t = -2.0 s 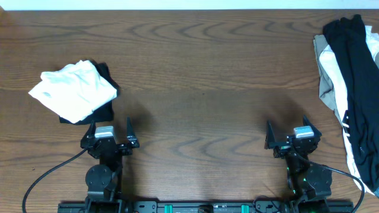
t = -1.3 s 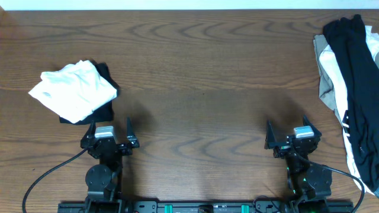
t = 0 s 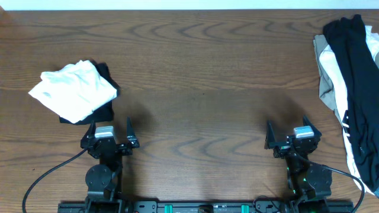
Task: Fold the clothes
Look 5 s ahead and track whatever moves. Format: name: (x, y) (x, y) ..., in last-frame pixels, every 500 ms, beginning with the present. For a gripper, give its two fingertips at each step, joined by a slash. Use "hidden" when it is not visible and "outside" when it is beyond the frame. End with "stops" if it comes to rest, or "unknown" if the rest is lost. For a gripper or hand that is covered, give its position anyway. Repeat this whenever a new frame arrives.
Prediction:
black leggings with red waistband: (360, 92) (360, 92) (360, 92) (360, 92) (360, 92) (360, 92) (360, 91) (360, 89) (360, 86) (345, 78) (311, 69)
robot's left gripper: (94, 121)/(127, 119) (95, 122)/(127, 119) (98, 112)/(131, 111) (110, 105)/(142, 106) stops
robot's right gripper: (268, 121)/(301, 116) (269, 121)/(301, 119) (286, 117)/(321, 120) (306, 114)/(340, 129) (378, 150)/outside (373, 162)/outside (365, 174)/(372, 203) (372, 175)/(376, 196) (375, 176)/(375, 176) (344, 98)/(344, 98) (220, 93)/(232, 89)

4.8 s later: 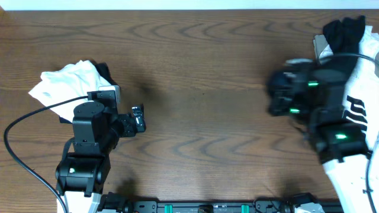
black leggings with red waistband: (323, 68) (294, 71) (266, 73) (261, 74) (261, 74) (248, 73) (217, 69) (205, 67) (205, 67) (205, 67) (202, 72)
robot's left gripper: (110, 105)/(142, 106) (110, 104)/(142, 105) (143, 88)/(170, 89) (164, 102)/(184, 94) (179, 96)/(194, 86) (175, 81)/(175, 81) (110, 70)/(129, 57) (158, 109)/(179, 100) (163, 113)/(183, 100) (174, 107)/(176, 105) (170, 121)/(170, 121)
robot's right gripper: (259, 87)/(259, 87) (241, 84)/(265, 81) (302, 101)/(329, 108) (305, 105)/(333, 114) (305, 106)/(332, 114) (305, 108)/(332, 116) stops

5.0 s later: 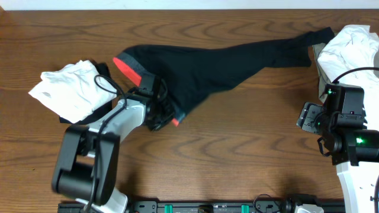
black leggings with red waistband: (202, 72) (202, 75) (201, 79) (201, 79) (201, 79) (201, 81) (193, 97) (189, 103) (190, 103) (190, 101) (191, 99)
robot's left gripper: (170, 121)/(170, 121) (124, 130)/(124, 129) (141, 142)/(162, 127) (171, 140)/(189, 123) (177, 127)/(187, 114) (175, 121)/(175, 121) (137, 141)/(138, 141) (134, 138)/(135, 137) (134, 137)/(135, 137) (134, 137)/(135, 137) (135, 114)/(136, 114)
robot's right gripper: (305, 110)/(331, 118) (305, 110)/(331, 118) (303, 111)/(329, 118) (302, 111)/(329, 119) (302, 111)/(329, 118) (303, 111)/(329, 118) (299, 105)/(326, 113) (284, 75)/(307, 80) (275, 66)/(293, 71) (276, 70)/(286, 73) (286, 66)/(286, 66)

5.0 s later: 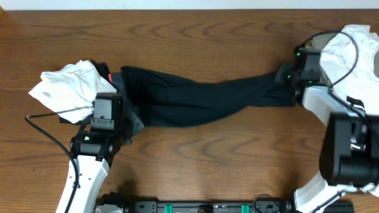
black leggings with red waistband: (191, 99) (199, 111) (205, 121) (205, 119) (206, 119) (210, 125) (210, 126) (208, 126) (205, 126) (203, 127) (200, 121)
robot's left gripper: (135, 114)/(136, 114) (132, 105)/(133, 105) (131, 145)/(132, 144) (130, 149)/(131, 148) (131, 147)/(131, 146) (131, 145)/(132, 145) (120, 150)/(142, 141) (126, 110)/(147, 103) (136, 111)/(155, 105) (141, 95)/(158, 90) (142, 79)/(156, 75)
robot's right gripper: (286, 66)/(286, 66) (328, 84)/(328, 84) (327, 127)/(327, 127) (333, 133)/(333, 133) (332, 126)/(338, 129) (327, 114)/(337, 119) (315, 94)/(327, 99) (306, 93)/(322, 100) (302, 90)/(315, 95) (299, 92)/(312, 97) (299, 76)/(313, 83)

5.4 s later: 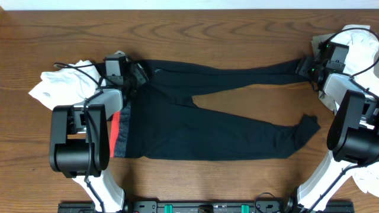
black leggings with red waistband: (198, 116) (198, 116) (197, 115) (198, 113) (199, 111) stops
robot's left gripper: (130, 77)/(143, 70) (130, 78)/(142, 71) (130, 79)/(142, 72) (130, 79)/(142, 72) (130, 79)/(142, 72) (130, 79)/(142, 72) (135, 74)/(147, 71) (135, 64)/(145, 61) (139, 86)/(150, 83) (138, 95)/(151, 91) (140, 84)/(155, 82)
robot's right gripper: (300, 62)/(313, 67) (293, 55)/(306, 61) (295, 61)/(310, 67) (302, 60)/(302, 60) (323, 48)/(338, 54) (315, 57)/(331, 62) (301, 63)/(313, 65) (298, 66)/(311, 68) (290, 63)/(298, 63) (291, 69)/(300, 70) (302, 69)/(316, 73)

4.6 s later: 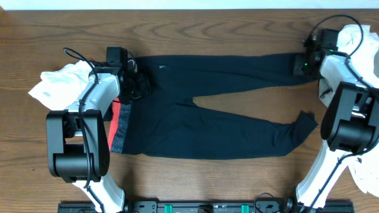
robot's left gripper: (138, 95)/(152, 91) (141, 80)/(156, 78) (144, 78)/(149, 78) (141, 68)/(145, 68) (133, 71)/(149, 69) (128, 109)/(146, 107) (129, 123)/(146, 120) (118, 135)/(139, 130) (119, 143)/(136, 137) (112, 143)/(129, 134) (113, 147)/(128, 135)
robot's right gripper: (297, 70)/(306, 72) (300, 68)/(314, 72) (302, 50)/(318, 53) (294, 80)/(313, 86) (303, 108)/(324, 118) (294, 130)/(309, 141) (301, 137)/(301, 137) (306, 139)/(306, 139) stops

